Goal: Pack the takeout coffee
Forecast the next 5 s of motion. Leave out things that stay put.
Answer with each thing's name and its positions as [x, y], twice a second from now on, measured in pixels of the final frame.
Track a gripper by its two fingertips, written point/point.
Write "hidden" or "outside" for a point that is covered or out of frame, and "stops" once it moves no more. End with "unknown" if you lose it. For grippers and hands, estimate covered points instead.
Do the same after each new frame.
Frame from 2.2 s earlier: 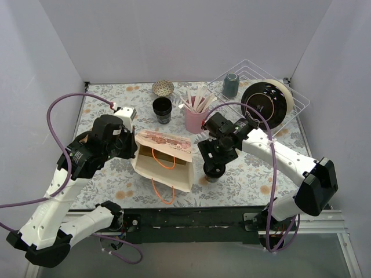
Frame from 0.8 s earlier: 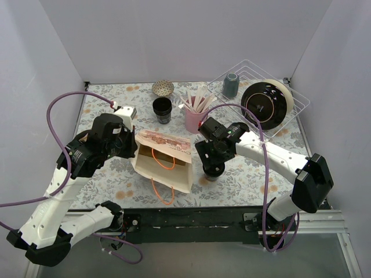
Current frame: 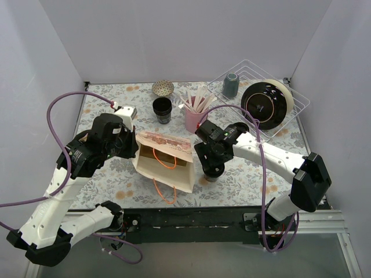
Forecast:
paper bag with orange handles: [165, 159] [169, 159] [172, 158] [176, 158] [178, 157] [180, 158] [182, 160] [184, 162] [184, 159] [184, 156] [185, 156]
black lidded coffee cup: [213, 171] [220, 150] [199, 148] [177, 146] [166, 149] hidden hidden hidden hidden hidden hidden
brown cardboard cup carrier: [167, 154] [169, 153] [172, 155] [175, 156] hidden hidden [181, 156] [182, 156] [183, 154] stops
robot's left gripper: [137, 146]/[138, 147] [140, 147]/[141, 147] [146, 146]/[148, 146] [149, 144]/[150, 144] [150, 145]/[152, 145] [151, 146]/[153, 146] [155, 151]/[156, 152] [160, 153]/[161, 153] [159, 150]/[160, 151] [159, 152]/[160, 152] [161, 155]/[162, 156]
robot's right gripper: [206, 168]/[221, 162] [213, 151]/[228, 143] [212, 127]/[225, 112] [183, 152]/[189, 130] [171, 159]/[176, 133] [185, 164]/[189, 143] [190, 165]/[192, 146] [196, 167]/[197, 150] [195, 163]/[196, 146] [197, 159]/[200, 143] [197, 156]/[198, 140]

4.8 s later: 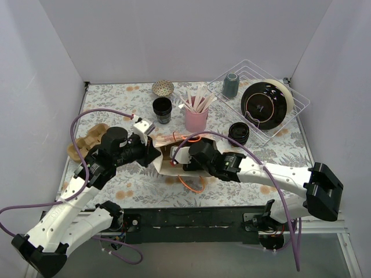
paper bag with orange handles: [184, 155] [185, 156] [186, 156] [184, 154] [182, 152] [180, 150] [179, 147] [182, 148] [187, 149] [189, 150] [188, 152]
robot's left gripper: [160, 152]/[161, 153] [162, 157]/[163, 158] [164, 162]/[164, 163] [166, 162]/[167, 163] [166, 162]/[167, 163] [164, 160]/[164, 161] [162, 157]/[163, 158] [162, 155]/[163, 156] [165, 153]/[166, 154] [170, 143]/[172, 144] [169, 149]/[170, 149]
robot's right gripper: [198, 156]/[200, 140] [198, 157]/[196, 141] [199, 155]/[194, 140] [195, 154]/[190, 139] [192, 151]/[187, 137] [188, 146]/[183, 132] [185, 143]/[181, 129] [186, 144]/[183, 129] [196, 145]/[193, 130] [193, 146]/[190, 129] [197, 147]/[194, 128]

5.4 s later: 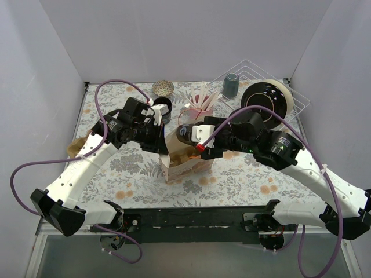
brown cardboard cup carrier: [187, 156] [187, 152] [188, 150] [189, 149] stops
robot's left gripper: [167, 153]/[169, 153] [167, 143]/[168, 143] [170, 147]/[171, 147] [170, 148]/[171, 149] [170, 150]/[171, 151] [169, 151]/[170, 152] [168, 153]/[169, 154] stops
robot's right gripper: [201, 146]/[202, 125] [201, 149]/[200, 130] [202, 157]/[201, 139] [205, 155]/[204, 138] [202, 153]/[201, 137] [202, 150]/[202, 134] [198, 149]/[199, 134] [194, 149]/[195, 133] [192, 148]/[194, 129] [195, 149]/[196, 130] [197, 150]/[198, 130]

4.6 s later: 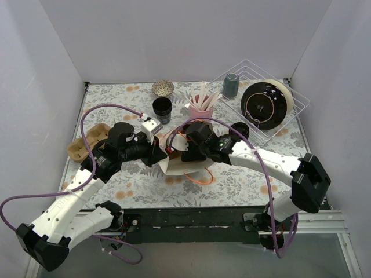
brown cardboard cup carrier: [185, 147] [186, 148] [188, 149] [189, 150] [190, 151] [190, 152] [190, 152] stops
robot's right gripper: [195, 149]/[197, 129] [197, 150]/[198, 130] [201, 153]/[201, 132] [203, 153]/[203, 132] [205, 152]/[206, 131] [204, 153]/[205, 131] [204, 153]/[206, 131] [204, 150]/[206, 129] [202, 151]/[205, 129] [200, 150]/[204, 129] [198, 150]/[203, 130]

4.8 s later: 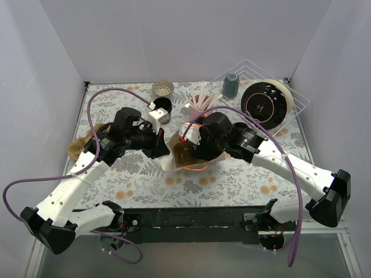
paper bag with orange handles: [192, 151] [194, 152] [194, 155] [194, 157] [195, 160] [196, 160] [197, 159] [194, 158] [189, 152] [185, 148] [182, 147]
black lidded coffee cup: hidden [197, 152] [198, 153] [199, 155] [199, 158] [199, 160] [198, 160] [198, 158] [191, 152] [188, 150] [186, 150]
brown cardboard cup carrier: [190, 155] [191, 156] [191, 158] [192, 160] [194, 162] [193, 162] [192, 160] [192, 160] [185, 152] [183, 151] [182, 151]
robot's left gripper: [169, 152]/[170, 152] [170, 148]/[172, 149] [164, 140]/[174, 145] [168, 133]/[176, 138] [177, 140]/[177, 141] [175, 143]/[176, 144] [177, 143]/[178, 144] [176, 141]/[177, 143] [171, 135]/[171, 136] stops
robot's right gripper: [200, 150]/[205, 129] [197, 150]/[202, 132] [196, 150]/[200, 136] [197, 150]/[200, 139] [200, 151]/[201, 145] [202, 153]/[203, 148] [199, 153]/[199, 150] [195, 159]/[197, 146] [190, 155]/[196, 141] [186, 149]/[196, 135] [182, 151]/[191, 140]

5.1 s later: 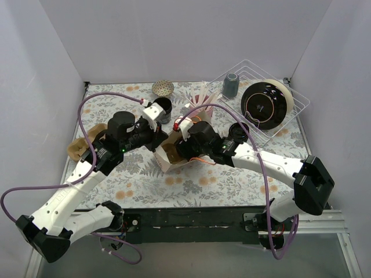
paper bag with orange handles: [182, 147] [180, 146] [183, 151] [186, 153] [191, 158] [194, 162] [195, 160] [197, 159] [196, 158] [195, 158] [192, 159]
black lidded coffee cup: [185, 149] [184, 148] [189, 152] [191, 156] [193, 159] [195, 161] [198, 163] [198, 162] [198, 162] [197, 162] [194, 162]
brown cardboard cup carrier: [181, 151] [180, 151] [183, 155] [184, 157] [186, 159] [188, 161] [192, 163] stops
robot's left gripper: [168, 135]/[169, 136] [165, 133]/[167, 134] [163, 133]/[164, 134] [162, 135]/[163, 136] [162, 131]/[174, 146] [173, 137]/[180, 151] [179, 144]/[179, 145] [182, 146]/[183, 147] stops
robot's right gripper: [181, 151]/[191, 140] [181, 147]/[186, 142] [183, 143]/[183, 143] [186, 143]/[186, 143] [197, 163]/[197, 161] [198, 162]/[199, 160] [195, 162]/[202, 150] [193, 160]/[205, 149] [192, 159]/[204, 148] [195, 161]/[202, 154] [192, 165]/[200, 157]

